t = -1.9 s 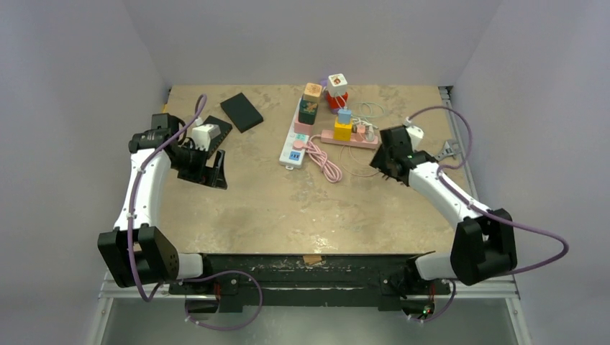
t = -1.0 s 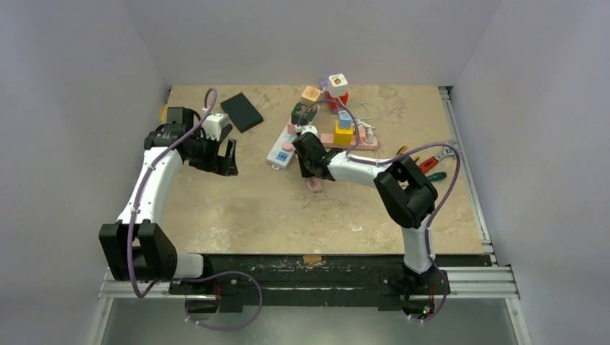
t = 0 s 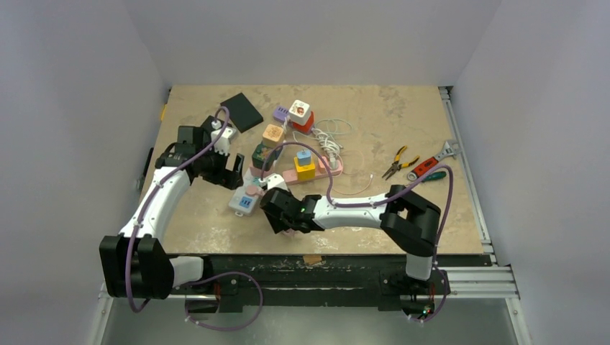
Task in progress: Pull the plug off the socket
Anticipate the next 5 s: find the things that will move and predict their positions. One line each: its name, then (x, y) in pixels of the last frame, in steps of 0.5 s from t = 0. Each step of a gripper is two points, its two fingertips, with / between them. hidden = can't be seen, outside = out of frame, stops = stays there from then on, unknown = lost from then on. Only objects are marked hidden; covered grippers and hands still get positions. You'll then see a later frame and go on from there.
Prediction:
white power strip with cube adapters: (256, 177) (256, 177) (256, 178) (257, 177) (260, 175) (262, 172) (263, 168) (263, 166) stops
round pink plug: (252, 190) hidden hidden (251, 189) (254, 189) (255, 185) (256, 180) (256, 178) stops
robot's left gripper: (218, 173)/(242, 183) (217, 177)/(239, 189) (208, 177)/(231, 187) (209, 175)/(231, 186) (217, 175)/(234, 201) (231, 183)/(235, 212) (238, 187)/(238, 212) (237, 174)/(240, 193) (244, 178)/(243, 196) (244, 184)/(244, 190) (247, 188)/(247, 194)
robot's right gripper: (275, 222)/(287, 215) (252, 197)/(264, 188) (260, 197)/(269, 189) (263, 196)/(264, 194) (266, 195)/(268, 194) (268, 192)/(270, 191) (266, 189)/(268, 188) stops

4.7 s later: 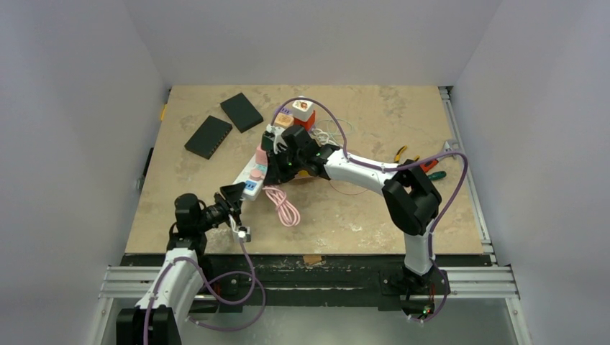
white power strip with cube adapters: (266, 161) (267, 163) (264, 166) (261, 168) (258, 171) stops
round pink plug: (256, 173) (258, 177) (264, 186) (269, 194) (272, 202) (268, 209) stops
bundled pink cord: (284, 207) (287, 210) (291, 219) (295, 229) (298, 236) stops
yellow cube adapter: (304, 170) (305, 171) (309, 172) (312, 173) (315, 173) hidden (313, 176) stops
coiled white cable: (324, 138) (324, 138) (325, 141) (326, 144) (327, 146) (327, 145) (326, 144) (327, 144) (329, 146) stops
robot's left gripper: (245, 184)/(245, 191) (248, 190)/(246, 195) (246, 192)/(245, 197) (242, 185)/(242, 192) (237, 192)/(235, 207) (235, 187)/(233, 213) (243, 169)/(248, 201) (285, 154)/(292, 183) (298, 160)/(311, 183) (300, 160)/(316, 180) (305, 167)/(320, 186)
robot's right gripper: (264, 184)/(266, 183) (267, 186)/(269, 185) (270, 181)/(272, 180) (276, 192)/(278, 191) (280, 215)/(288, 210) (282, 199)/(298, 190) (317, 168)/(335, 165) (336, 169)/(354, 171) (345, 165)/(363, 168) stops

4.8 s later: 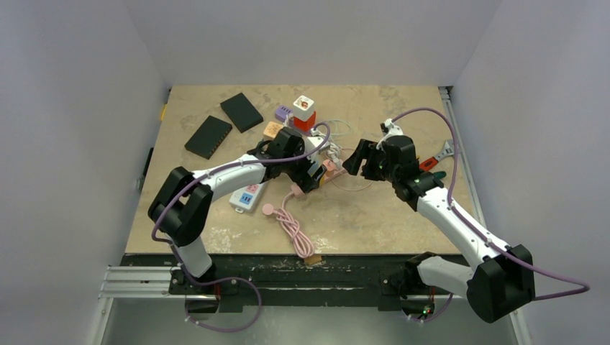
robot's left gripper: (303, 167)/(318, 186) (313, 168)/(321, 179) (310, 167)/(320, 176) (311, 166)/(322, 173) (311, 166)/(323, 172) (311, 167)/(322, 173) (311, 167)/(322, 173) (307, 166)/(319, 171) stops
robot's right gripper: (344, 164)/(362, 167) (344, 172)/(361, 176) (342, 184)/(356, 192) (324, 181)/(335, 189) (324, 177)/(333, 185) (330, 170)/(337, 178) (323, 171)/(330, 179) stops

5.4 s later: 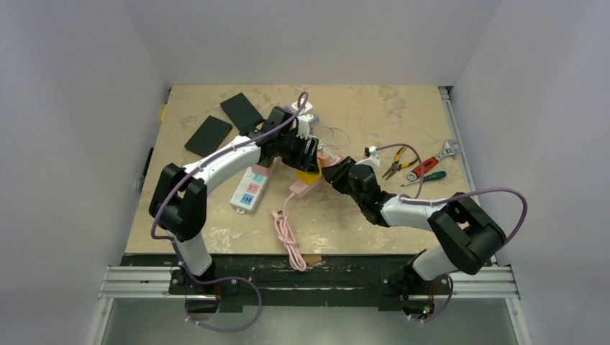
pink power strip: (316, 175) (318, 176) (320, 174) (320, 173) (320, 173) (325, 166) (329, 167) (326, 167) (348, 174) (352, 178) (353, 178)
round pink plug: (275, 215) (278, 215) (283, 212) (283, 212) (284, 212) (289, 217) (301, 222) (302, 221) (315, 219) (325, 227) (329, 228)
bundled pink cord: (290, 243) (292, 242) (294, 242) (294, 242) (294, 242) (305, 244) (311, 249) (313, 250) (333, 251) (340, 259) (342, 262)
yellow cube adapter: (309, 172) (310, 172) (313, 169) (312, 168) (312, 167) (314, 165) (320, 168) (314, 166) (301, 157) (298, 182) (297, 186)
small pink charger: (323, 157) (325, 159) (327, 157) (327, 157) (326, 156) (324, 150) (329, 151) (323, 150) (346, 157) (349, 161) (348, 163)
coiled white cable: (320, 147) (322, 147) (323, 146) (323, 146) (323, 146) (322, 141) (326, 143) (323, 141) (330, 150) stops
robot's left gripper: (306, 166)/(319, 171) (308, 167)/(320, 172) (309, 163)/(322, 166) (308, 164)/(322, 166) (309, 164)/(322, 165) (308, 160)/(321, 161) (313, 165)/(326, 166) (307, 164)/(319, 164) (291, 149)/(303, 150) (291, 173)/(302, 182) (290, 177)/(300, 189)
robot's right gripper: (324, 171)/(330, 175) (325, 183)/(343, 191) (310, 197)/(329, 202) (293, 184)/(308, 189) (293, 181)/(308, 189) (301, 182)/(306, 185) (311, 187)/(315, 190) (310, 186)/(315, 190) (334, 190)/(338, 194) (338, 199)/(343, 201) (340, 201)/(345, 203)

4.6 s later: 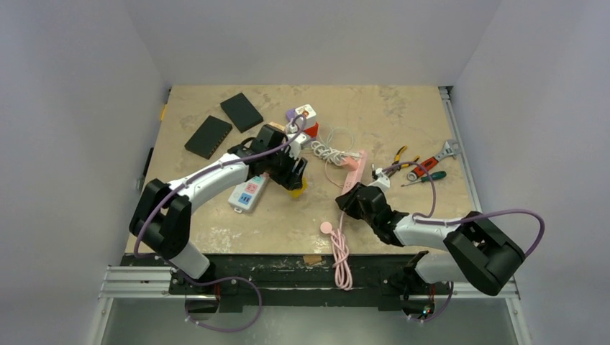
pink power strip: (353, 178) (353, 178) (354, 178) (354, 177) (352, 177) (351, 178) (348, 179) (345, 180) (338, 183) (338, 183) (343, 185)
round pink plug: (326, 228) (329, 228) (333, 229) (335, 229) (338, 229) (338, 229) (338, 229) (338, 230) (328, 234) (327, 234) (332, 236)
yellow cube adapter: (297, 186) (297, 187) (301, 182) (308, 179) (304, 178) (303, 180) (303, 181) (301, 183) (301, 184) stops
small blue charger: hidden hidden hidden (318, 164) hidden (311, 168) (310, 169) (308, 171) stops
robot's left gripper: (289, 176)/(301, 186) (290, 177)/(301, 189) (286, 178)/(301, 198) (307, 150)/(315, 178) (328, 157)/(333, 183) (338, 156)/(341, 174) (340, 161)/(341, 168) (334, 161)/(335, 168) (330, 164)/(330, 172) stops
robot's right gripper: (338, 199)/(343, 202) (340, 201)/(346, 203) (342, 203)/(348, 205) (343, 202)/(349, 204) (343, 203)/(349, 203) (340, 201)/(347, 201) (341, 202)/(348, 202) (339, 202)/(346, 202) (325, 187)/(349, 186) (327, 186)/(333, 186) (335, 188)/(341, 188)

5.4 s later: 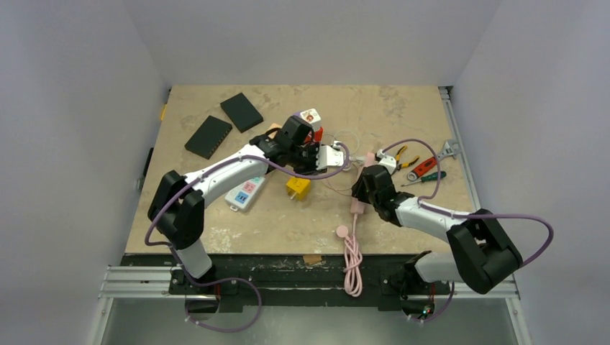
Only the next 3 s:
robot's left gripper: (318, 165)/(318, 173) (322, 181)/(322, 188) (319, 180)/(321, 206) (319, 158)/(320, 188) (336, 147)/(337, 176) (346, 145)/(345, 170) (344, 156)/(344, 160)

